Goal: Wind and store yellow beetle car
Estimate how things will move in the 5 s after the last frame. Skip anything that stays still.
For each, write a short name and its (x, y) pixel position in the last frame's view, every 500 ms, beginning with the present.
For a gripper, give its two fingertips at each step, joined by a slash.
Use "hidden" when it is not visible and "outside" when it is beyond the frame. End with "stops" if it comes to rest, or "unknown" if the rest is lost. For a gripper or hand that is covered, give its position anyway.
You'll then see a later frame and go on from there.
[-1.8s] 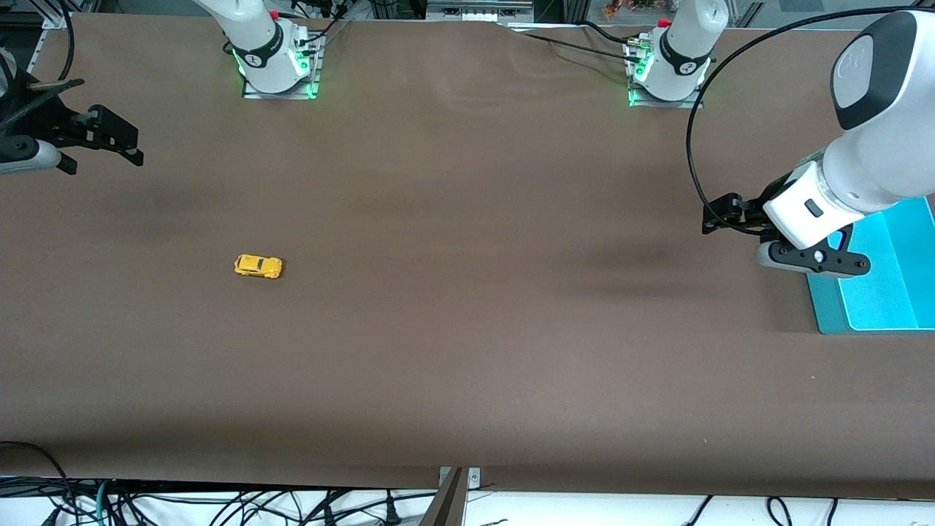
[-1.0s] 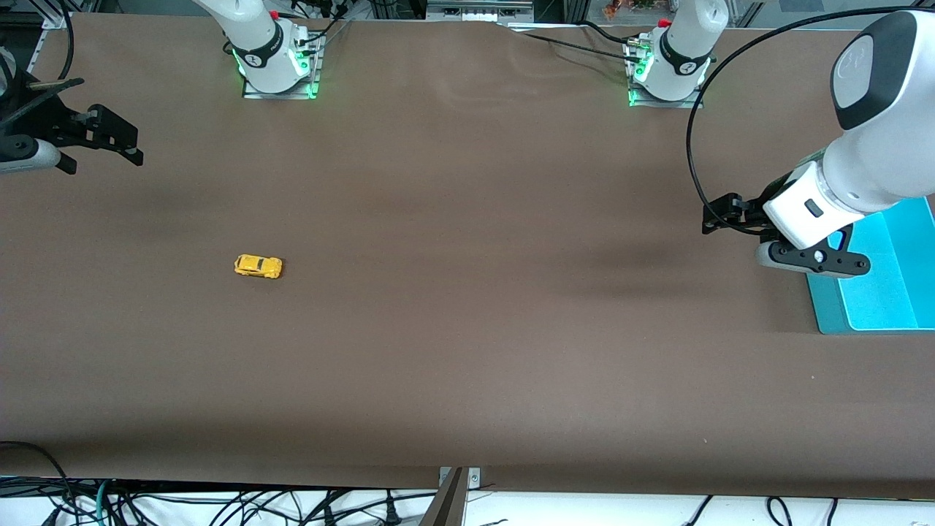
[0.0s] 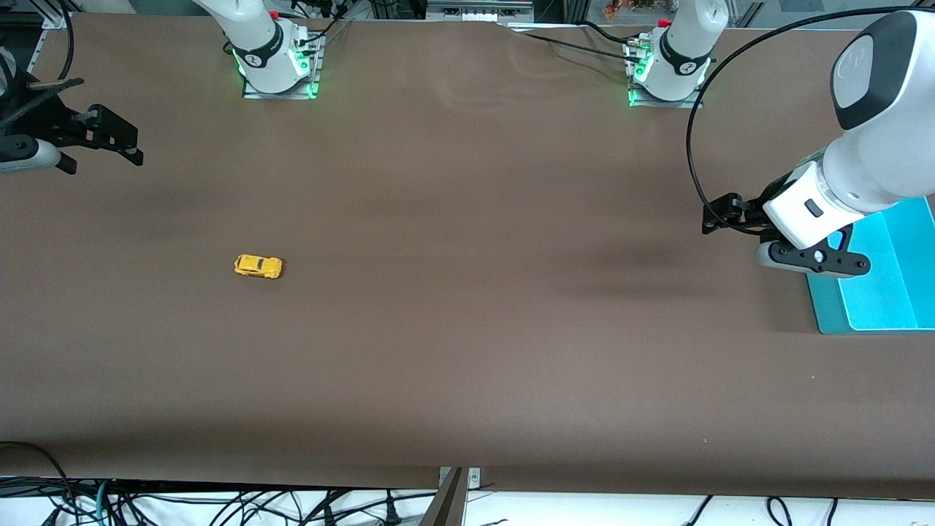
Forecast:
robot's right gripper: (77, 168)/(138, 160) (77, 168)/(138, 160) (83, 171)/(143, 162) (153, 228)/(201, 207) (213, 270)/(240, 235) (234, 285)/(249, 247) (233, 287)/(243, 249) (237, 282)/(247, 247) (251, 281)/(257, 256) (270, 278)/(273, 261) (279, 271)/(281, 255)

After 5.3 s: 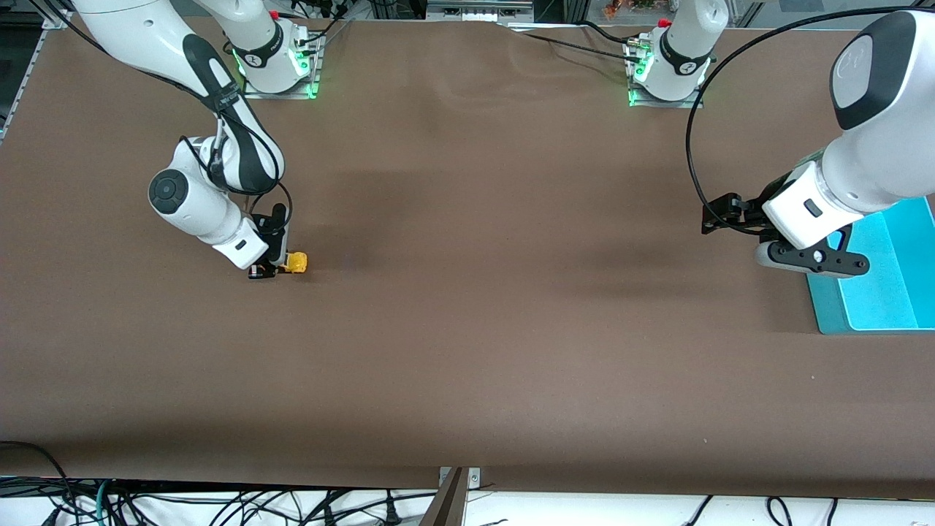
yellow beetle toy car: (283, 263) (259, 262) (217, 263) (220, 262) (316, 264) (464, 267) (594, 267) (711, 267) (741, 267) stops
robot's left gripper: (706, 227)/(759, 236) (706, 227)/(759, 236) (705, 227)/(758, 236) (705, 227)/(758, 236) (705, 227)/(758, 236) (705, 227)/(758, 236) (706, 226)/(758, 237) (727, 228)/(773, 257) (747, 237)/(772, 279) (761, 252)/(771, 295) (752, 252)/(765, 290)
robot's right gripper: (280, 270)/(283, 254) (259, 271)/(261, 255) (206, 270)/(209, 254) (209, 272)/(213, 248) (210, 286)/(212, 248) (161, 288)/(168, 245) (111, 257)/(147, 214) (111, 235)/(163, 209) (103, 193)/(158, 179) (83, 166)/(139, 154) (71, 159)/(128, 148)

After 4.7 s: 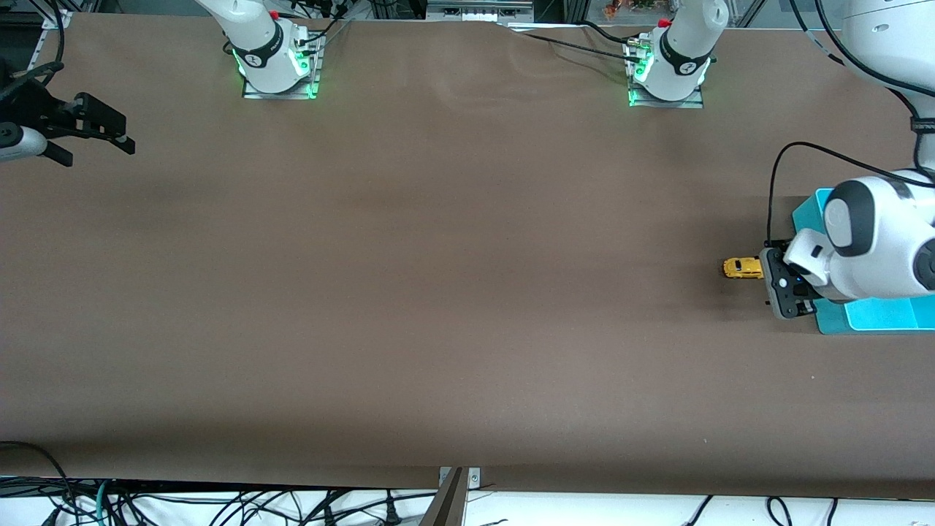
yellow beetle toy car: (747, 267) (747, 267) (747, 267) (746, 267) (745, 266) (761, 266) (830, 248) (851, 243) (849, 247) (847, 250) (845, 254)
robot's left gripper: (760, 259)/(771, 300) (750, 244)/(762, 280) (751, 244)/(764, 279) (749, 246)/(761, 280) (746, 257)/(751, 275) (756, 260)/(761, 277) (837, 243)/(843, 262) (859, 230)/(864, 248) (841, 243)/(846, 260) (860, 241)/(869, 277) (853, 238)/(872, 280)

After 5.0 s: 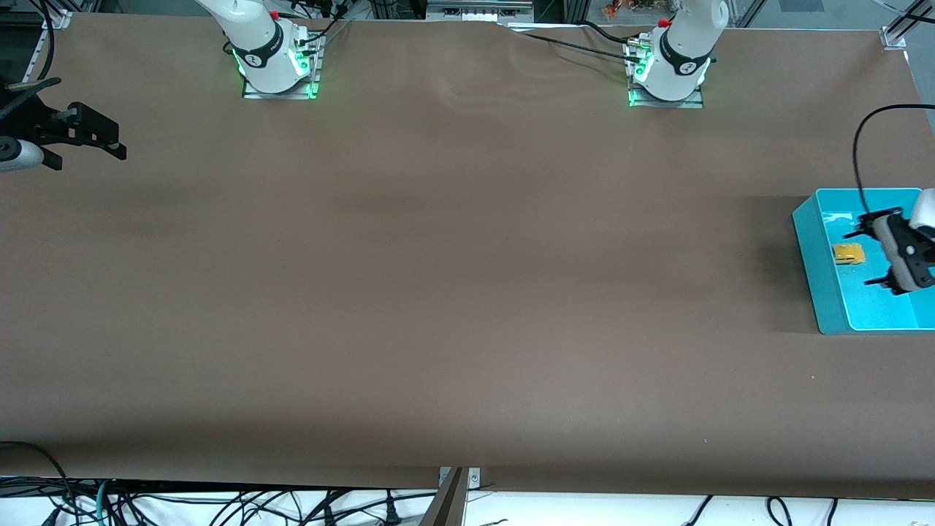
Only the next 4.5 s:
robot's left gripper: (848, 239)/(868, 280) (767, 240)/(794, 280) (733, 225)/(771, 260) (725, 200)/(778, 217) (730, 196)/(784, 203) (744, 195)/(798, 200) stops
robot's right gripper: (63, 164)/(122, 154) (63, 164)/(122, 154) (64, 165)/(123, 156) (61, 166)/(119, 157) (67, 172)/(124, 163) (104, 185)/(161, 172) (109, 183)/(166, 169) (98, 166)/(155, 156) stops

